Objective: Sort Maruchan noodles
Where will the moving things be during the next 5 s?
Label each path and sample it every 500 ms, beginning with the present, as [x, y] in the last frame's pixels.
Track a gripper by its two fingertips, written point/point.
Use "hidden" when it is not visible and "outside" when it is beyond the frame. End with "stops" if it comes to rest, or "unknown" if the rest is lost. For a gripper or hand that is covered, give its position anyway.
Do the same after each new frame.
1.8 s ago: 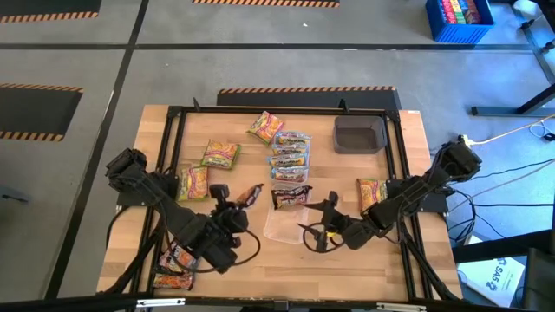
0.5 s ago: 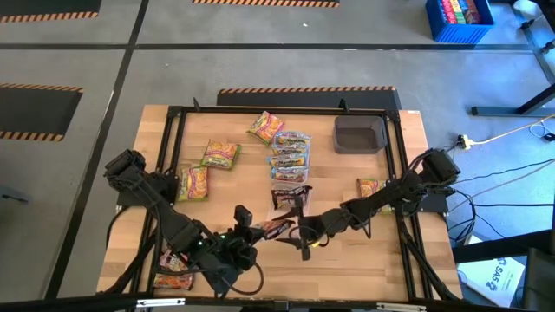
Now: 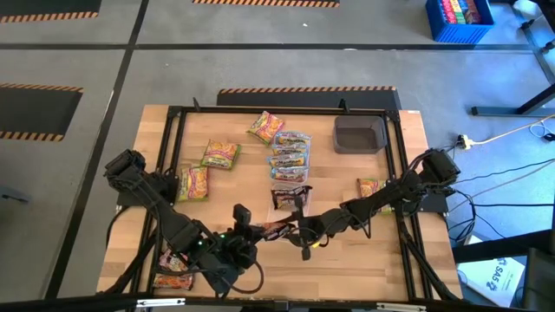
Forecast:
black and orange Fire Noodle packet: [275, 231] [279, 217] [293, 190] [296, 165] [292, 157] [290, 158] [285, 161] [284, 161] [278, 169] [272, 178] [270, 184]
robot's left gripper: [266, 229]/[266, 233] [243, 214]/[243, 223] [234, 187]/[236, 196] [252, 179]/[252, 187] [258, 162]/[259, 168] [258, 166]/[260, 171] [258, 165]/[259, 172] [260, 161]/[262, 169] [262, 165]/[263, 180] [258, 171]/[258, 186] [254, 168]/[256, 183]
robot's right gripper: [274, 235]/[273, 226] [290, 221]/[290, 212] [307, 189]/[311, 181] [309, 172]/[313, 168] [303, 163]/[305, 159] [302, 163]/[304, 160] [296, 168]/[299, 163] [295, 167]/[298, 162] [289, 172]/[292, 167] [278, 188]/[280, 181] [279, 191]/[281, 184]

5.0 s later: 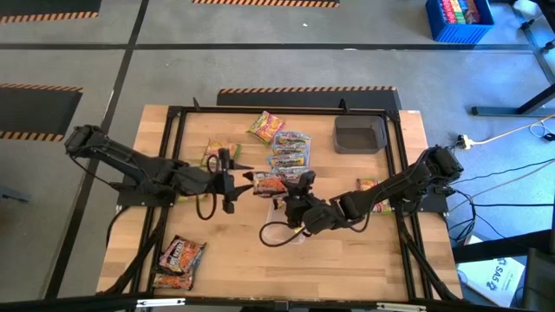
black and orange Fire Noodle packet: [270, 184] [265, 188] [265, 189] [265, 189] [263, 190] [264, 194] [272, 195] [276, 195] [277, 198] [277, 191] [277, 191]
robot's left gripper: [254, 168]/[256, 183] [260, 181]/[259, 196] [260, 180]/[259, 191] [260, 182]/[259, 190] [258, 181]/[258, 189] [259, 189]/[258, 195] [266, 191]/[265, 194] [269, 189]/[269, 192] [269, 192]/[269, 195] [270, 184]/[270, 187] [269, 186]/[269, 190]
robot's right gripper: [279, 191]/[281, 184] [276, 191]/[278, 184] [274, 192]/[276, 185] [272, 196]/[275, 183] [286, 209]/[291, 194] [307, 199]/[313, 183] [297, 187]/[297, 178] [287, 194]/[285, 186] [291, 201]/[287, 194] [286, 193]/[283, 185] [284, 189]/[283, 184]

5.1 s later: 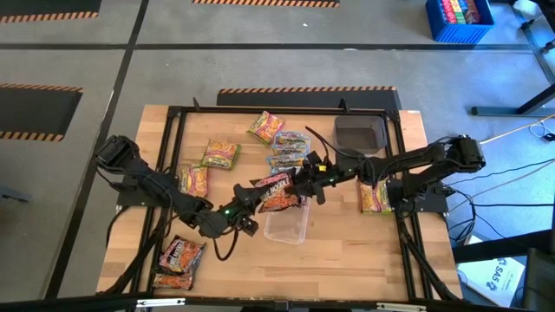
black and orange Fire Noodle packet: [277, 192] [276, 194] [281, 196] [284, 200] [281, 206] [281, 207] [282, 208] [284, 207] [286, 205] stops
robot's left gripper: [269, 188]/[269, 193] [258, 194]/[259, 199] [247, 199]/[248, 209] [255, 197]/[255, 208] [268, 195]/[266, 215] [283, 201]/[280, 219] [283, 206]/[282, 216] [283, 204]/[282, 212] [286, 202]/[285, 209] [287, 201]/[285, 208] [288, 194]/[286, 206]
robot's right gripper: [284, 189]/[283, 184] [285, 190]/[284, 186] [292, 190]/[291, 184] [296, 205]/[296, 199] [290, 214]/[290, 207] [289, 213]/[289, 207] [289, 215]/[289, 208] [309, 218]/[309, 202] [317, 220]/[318, 203] stops

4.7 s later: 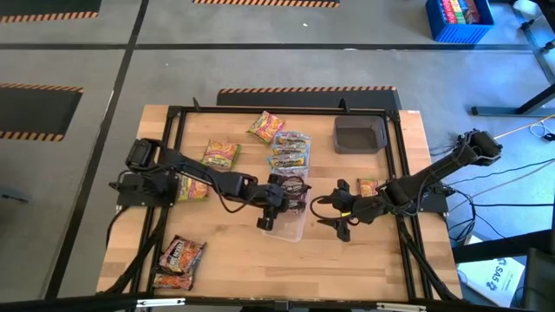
black and orange Fire Noodle packet: [182, 256] [182, 256] [182, 256] [182, 256] [182, 256] [182, 256] [182, 256] [182, 253] [182, 251] [185, 250] [194, 251]
robot's left gripper: [287, 202]/[285, 210] [288, 194]/[285, 206] [278, 195]/[275, 209] [231, 196]/[231, 210] [232, 217]/[230, 231] [216, 247]/[218, 261] [180, 262]/[187, 273] [177, 257]/[184, 268] [179, 259]/[182, 265] [183, 260]/[183, 262] [187, 258]/[187, 258]
robot's right gripper: [317, 221]/[318, 204] [315, 223]/[316, 206] [314, 222]/[315, 206] [309, 223]/[310, 206] [304, 228]/[305, 211] [304, 238]/[303, 219] [307, 244]/[305, 225] stops

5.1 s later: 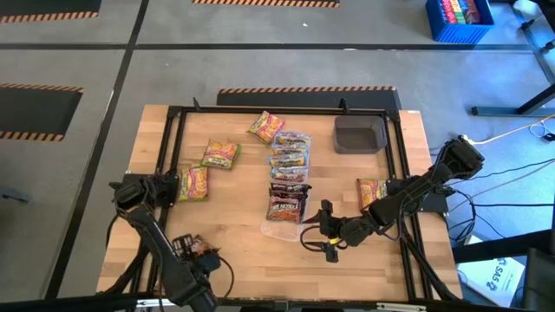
black and orange Fire Noodle packet: [196, 251] [214, 249] [232, 246] [250, 240] [266, 238] [278, 238] [281, 235] [288, 226] [291, 239] [288, 244] [289, 228]
robot's left gripper: [191, 259]/[191, 259] [212, 259]/[212, 259] [225, 251]/[225, 251] [240, 250]/[240, 250] [258, 245]/[258, 245] [271, 243]/[271, 243] [273, 238]/[273, 239] [255, 228]/[257, 237] [250, 211]/[252, 218] [258, 208]/[260, 216] [255, 212]/[255, 219]
robot's right gripper: [304, 243]/[303, 225] [303, 244]/[302, 225] [298, 252]/[295, 233] [291, 255]/[288, 236] [289, 249]/[287, 229] [285, 247]/[283, 228] [285, 240]/[284, 234] [294, 230]/[294, 224] [300, 240]/[299, 234] [297, 244]/[294, 239] [299, 246]/[296, 240]

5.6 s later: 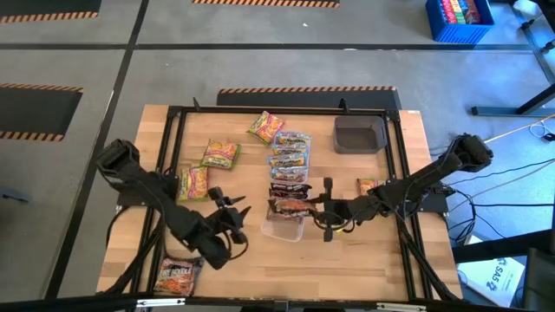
black and orange Fire Noodle packet: [290, 208] [289, 213] [286, 217] [286, 219] [278, 212] [267, 189] [267, 174] [269, 166] [266, 163] [265, 172] [265, 185]
robot's left gripper: [247, 197]/[251, 205] [271, 217]/[273, 231] [279, 207]/[281, 224] [280, 213]/[281, 226] [272, 211]/[274, 220] [257, 190]/[262, 196] [262, 166]/[266, 171] [265, 162]/[269, 168] [266, 160]/[269, 165] [265, 181]/[266, 185] [265, 191]/[265, 194]
robot's right gripper: [299, 211]/[299, 205] [295, 217]/[295, 211] [293, 221]/[292, 215] [292, 225]/[292, 219] [299, 222]/[299, 206] [297, 207]/[303, 190] [283, 184]/[288, 172] [282, 151]/[287, 147] [273, 155]/[278, 150] [293, 178]/[294, 167] [294, 187]/[294, 177]

